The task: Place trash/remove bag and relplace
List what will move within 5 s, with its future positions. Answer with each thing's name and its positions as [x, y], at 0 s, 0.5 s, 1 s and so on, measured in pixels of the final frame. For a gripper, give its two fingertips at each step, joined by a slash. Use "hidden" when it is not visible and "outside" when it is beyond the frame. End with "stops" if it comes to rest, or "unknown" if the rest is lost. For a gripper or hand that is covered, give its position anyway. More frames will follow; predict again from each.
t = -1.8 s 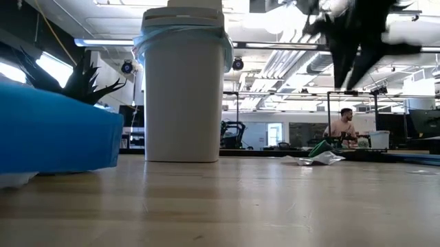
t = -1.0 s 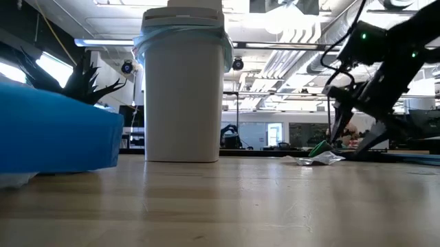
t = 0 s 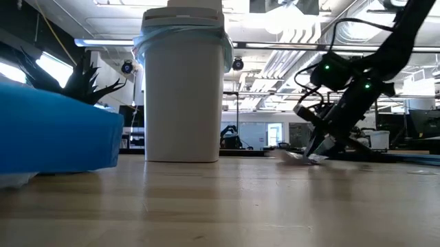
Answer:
silver foil wrapper: [298, 158] [280, 150] [287, 32] hidden hidden hidden hidden hidden hidden hidden hidden
robot's right gripper: [306, 164]/[311, 168] [286, 139]/[286, 139] [288, 36]/[288, 36] outside outside [205, 4]/[205, 4] outside/[211, 5] outside [373, 55]/[390, 56] [409, 140]/[432, 140] [417, 159]/outside

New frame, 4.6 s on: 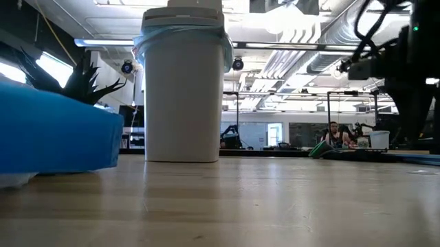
small flat wrapper scrap: [422, 172] [422, 172] [426, 173] [432, 171] [331, 86] hidden hidden hidden hidden hidden hidden
robot's right gripper: [412, 142]/[436, 142] [416, 162]/outside [421, 177]/outside [429, 182]/[430, 182] [344, 109]/[344, 109] outside outside [197, 9]/[198, 10] outside/[200, 11] outside outside

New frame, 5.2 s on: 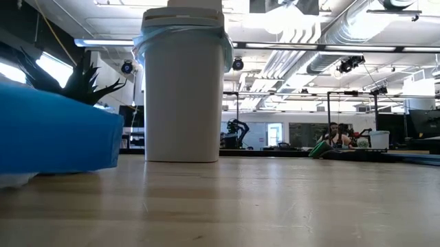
robot's left gripper: outside outside outside outside outside outside outside outside [163, 1]/[163, 1] outside [160, 1]/[160, 1]
robot's right gripper: outside outside outside outside outside outside outside outside outside outside [266, 11]/[272, 16]

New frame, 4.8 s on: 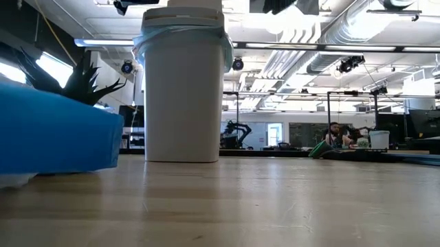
white trash bin with blue liner: [183, 92] [183, 92] [183, 92] [183, 92] [183, 92] [182, 92] [181, 92] [186, 85] [181, 80] [170, 77] [153, 75]
blue package: [54, 130] [54, 130] [54, 130] [54, 130] [54, 130] [54, 130] [54, 130] [54, 130] [54, 130] [54, 130] [45, 122]
succulent in patterned pot: [63, 118] [63, 118] [63, 118] [63, 118] [63, 118] [63, 118] [63, 118] [63, 118] [63, 118] [63, 118] [48, 115]
robot's left gripper: [160, 1]/[160, 1] outside outside [159, 0]/[159, 0] [157, 6]/[157, 6] [156, 8]/[156, 8] [157, 7]/[157, 7] [156, 8]/[156, 8] [155, 2]/[155, 2] outside outside
robot's right gripper: [266, 10]/[274, 11] outside [275, 31]/[279, 39] [238, 14]/[241, 20] [223, 21]/[226, 26] [216, 25]/[219, 31] [206, 22]/[208, 28] [204, 14]/[204, 14] [206, 14]/[206, 14] [205, 22]/[205, 22] [205, 29]/[205, 29]

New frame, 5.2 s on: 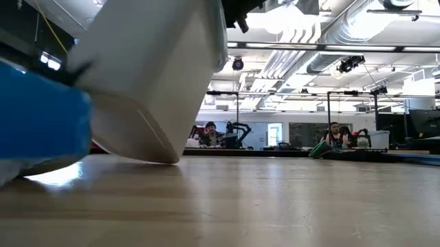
white trash bin with blue liner: [146, 73] [158, 75] [167, 78] [172, 80] [172, 81] [171, 82] [177, 81] [191, 77] [184, 74] [179, 67] [184, 69]
blue package: [38, 117] [3, 86] stops
robot's left gripper: outside outside [153, 6]/[156, 1] [148, 9]/[152, 4] [144, 30]/[151, 27] [145, 31]/[147, 30] [150, 25]/[151, 24] [152, 40]/[160, 34] [156, 35]/[157, 33] [156, 23]/[158, 22] [158, 25]/[159, 24]
robot's right gripper: [204, 29]/[204, 29] [201, 19]/[201, 19] [201, 8]/[201, 8] [202, 12]/[202, 12] [203, 15]/[203, 15] [203, 14]/[203, 14] outside [207, 1]/[207, 1] outside outside outside

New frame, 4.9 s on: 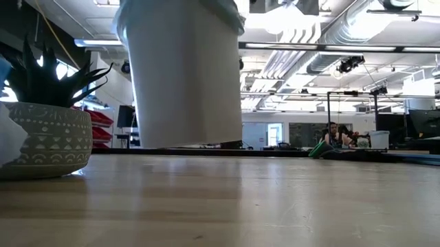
white trash bin with blue liner: [184, 69] [183, 69] [186, 66] [198, 65] [197, 75] [200, 77] [201, 79] [193, 78] [184, 79] [205, 84] [205, 84]
robot's left gripper: [159, 24]/[160, 23] [158, 24]/[159, 23] [159, 18]/[160, 17] [171, 7]/[171, 7] [166, 4]/[166, 4] [157, 16]/[161, 12] [155, 39]/[164, 34] [159, 34]/[161, 32] [155, 29]/[157, 28] [162, 29]/[163, 27] [163, 23]/[164, 21]
robot's right gripper: outside outside outside outside outside outside [216, 1]/[216, 1] [217, 1]/[217, 1] outside [221, 8]/[221, 8] outside

